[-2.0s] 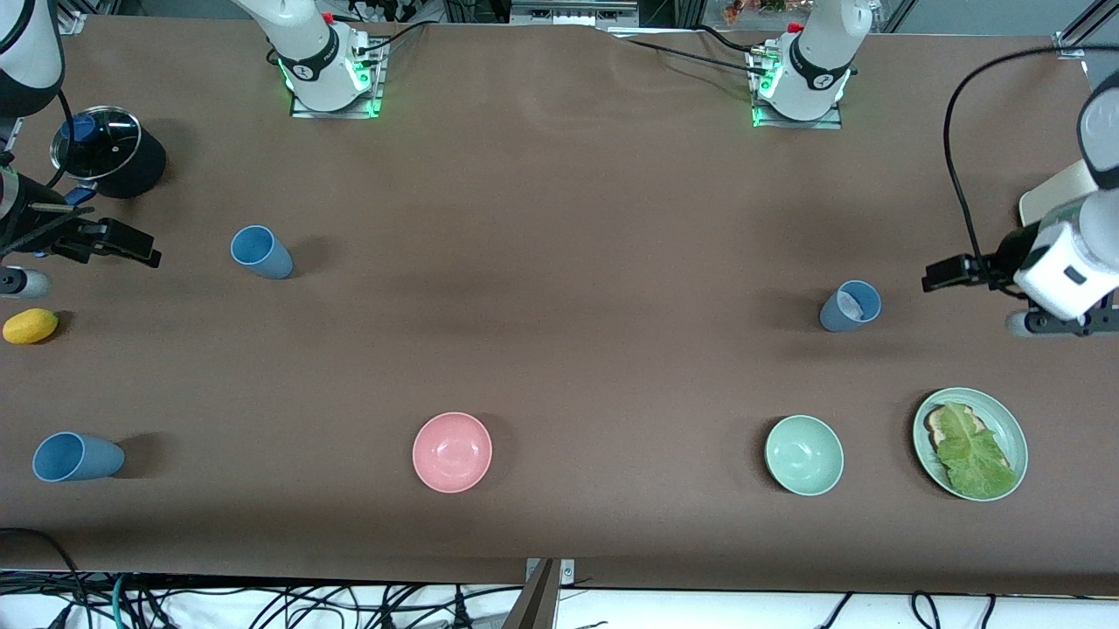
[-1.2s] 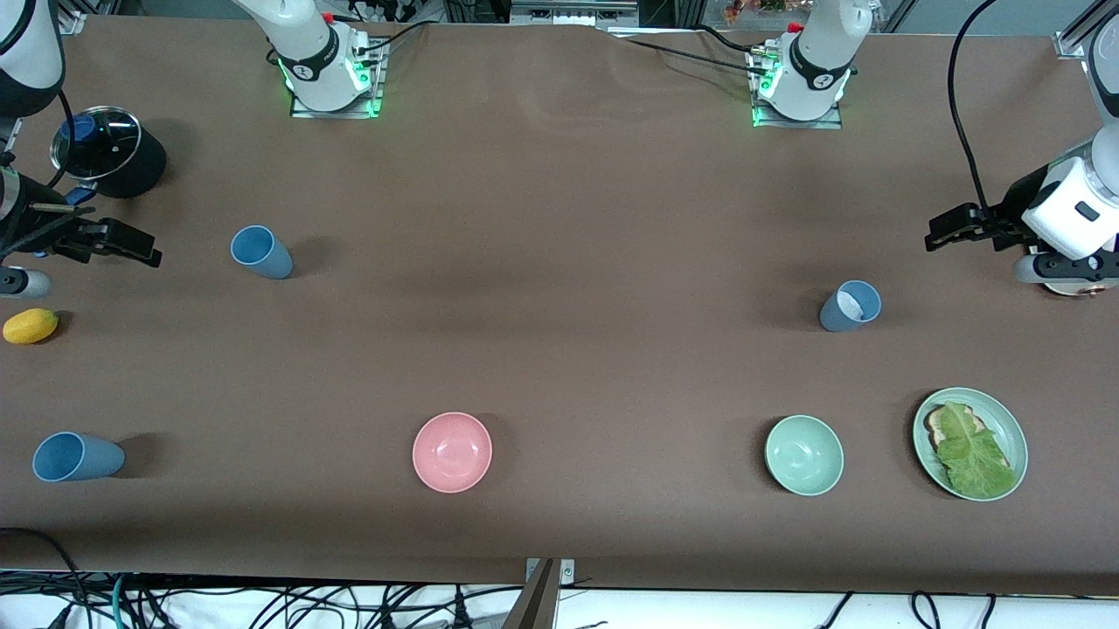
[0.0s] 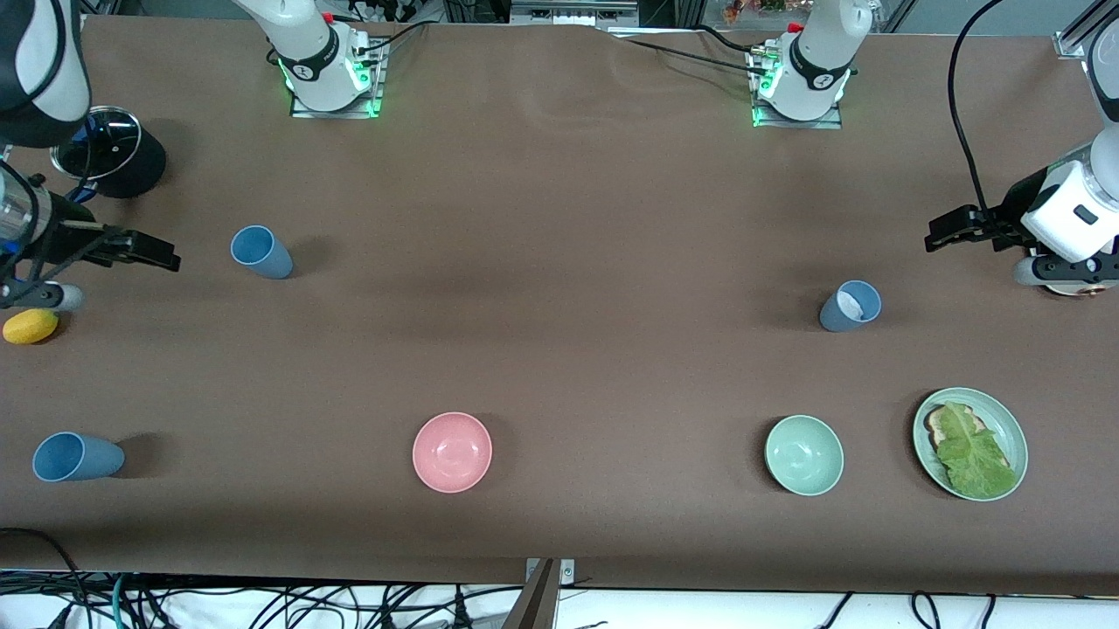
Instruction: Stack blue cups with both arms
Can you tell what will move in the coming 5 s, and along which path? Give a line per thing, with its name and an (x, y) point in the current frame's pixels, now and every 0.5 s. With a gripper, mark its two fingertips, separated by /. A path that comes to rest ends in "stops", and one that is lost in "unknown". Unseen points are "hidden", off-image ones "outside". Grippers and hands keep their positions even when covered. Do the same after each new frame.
pale blue cup: (850, 306) (850, 306) (850, 306) (850, 306) (850, 306) (849, 305) (848, 303) (846, 301) (779, 301) (667, 299) (610, 301)
robot's left gripper: (929, 245)/(992, 244) (929, 246)/(992, 245) (928, 247)/(990, 247) (931, 254)/(991, 252) (886, 293)/(939, 290) (865, 293)/(912, 289) (858, 290)/(896, 287) (871, 299)/(873, 298) (814, 296)/(815, 296) (666, 289)/(666, 289) (624, 285)/(624, 285)
robot's right gripper: (112, 260)/(173, 264) (157, 275)/(212, 279) (190, 267)/(240, 272) (214, 256)/(261, 260) (229, 257)/(275, 263) (237, 257)/(282, 265) (245, 261)/(289, 269) (250, 262)/(293, 270) (251, 256)/(294, 264) (246, 242)/(290, 251) (246, 239)/(289, 249)

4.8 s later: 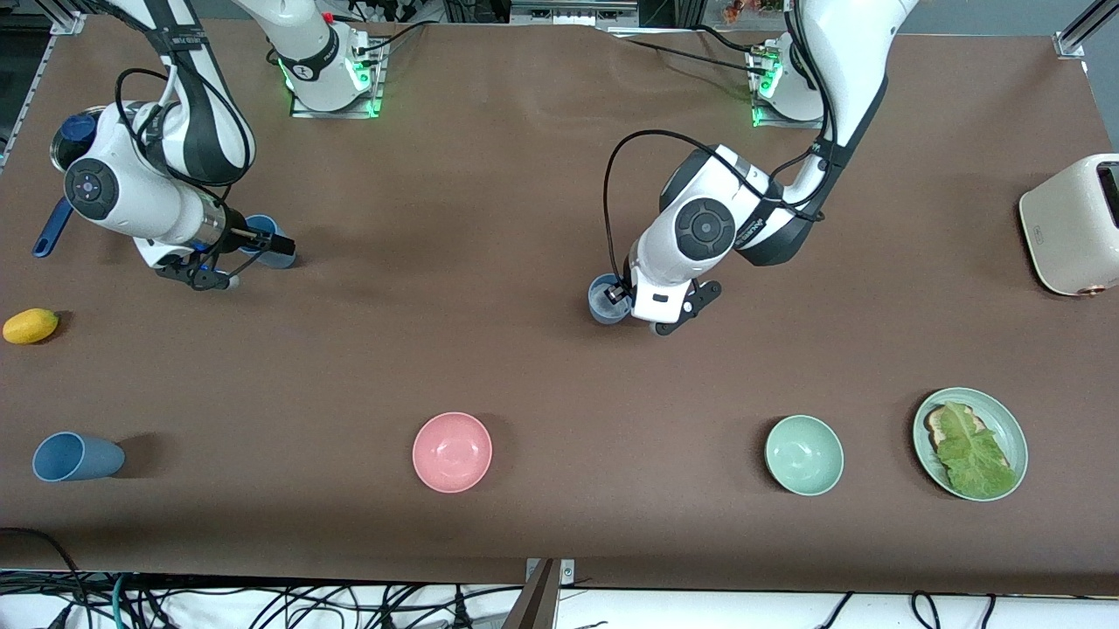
blue cup: (266, 243) (266, 243) (265, 245) (266, 260) (380, 267) (466, 271) (522, 273) (578, 274) (602, 280) (606, 288) (609, 292)
robot's left gripper: (624, 284)/(624, 284) (622, 289)/(623, 288) (611, 303)/(638, 283) (681, 331)/(725, 301) (804, 348)/(855, 331) (888, 350)/(939, 341) (898, 347)/(950, 341) (919, 328)/(975, 322) (927, 290)/(990, 289) (950, 250)/(1016, 251) (942, 253)/(1006, 253)
robot's right gripper: (246, 240)/(289, 249) (251, 243)/(292, 253) (270, 253)/(282, 256) (256, 264)/(258, 265) (370, 267)/(373, 268) (519, 281)/(522, 282) (596, 292)/(598, 293) (614, 278)/(616, 280) (614, 287)/(616, 289) (615, 294)/(617, 296) (596, 290)/(616, 306)

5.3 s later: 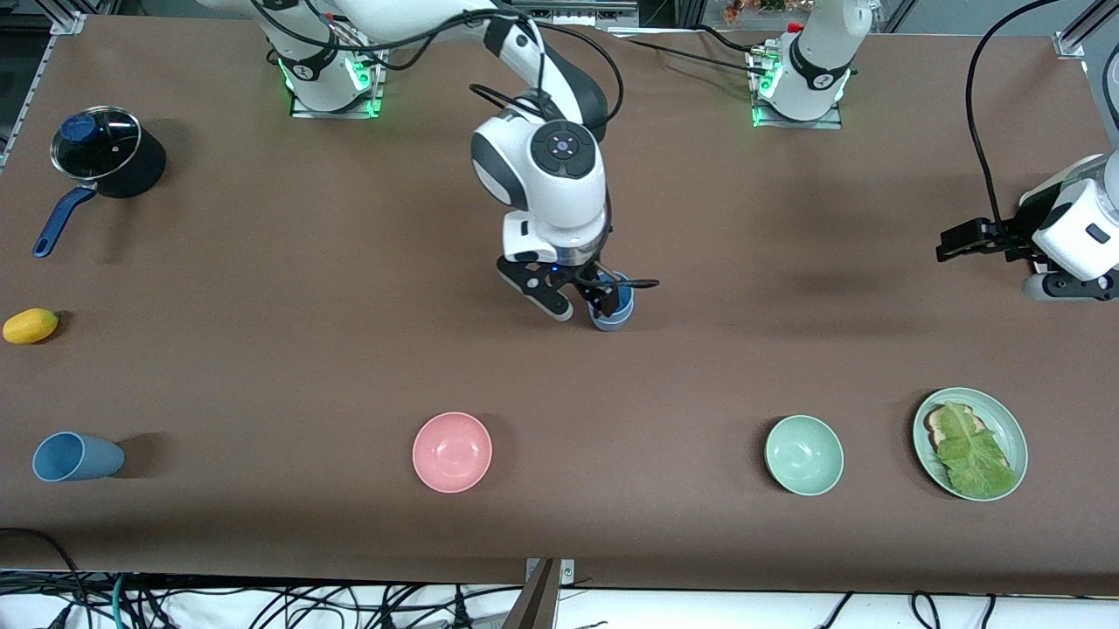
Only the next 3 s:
robot's right gripper: (556, 283)/(596, 313) (411, 301)/(464, 325) (254, 325)/(313, 337) (146, 294)/(204, 304) (112, 240)/(171, 250) (109, 243)/(169, 252) (103, 246)/(163, 254)

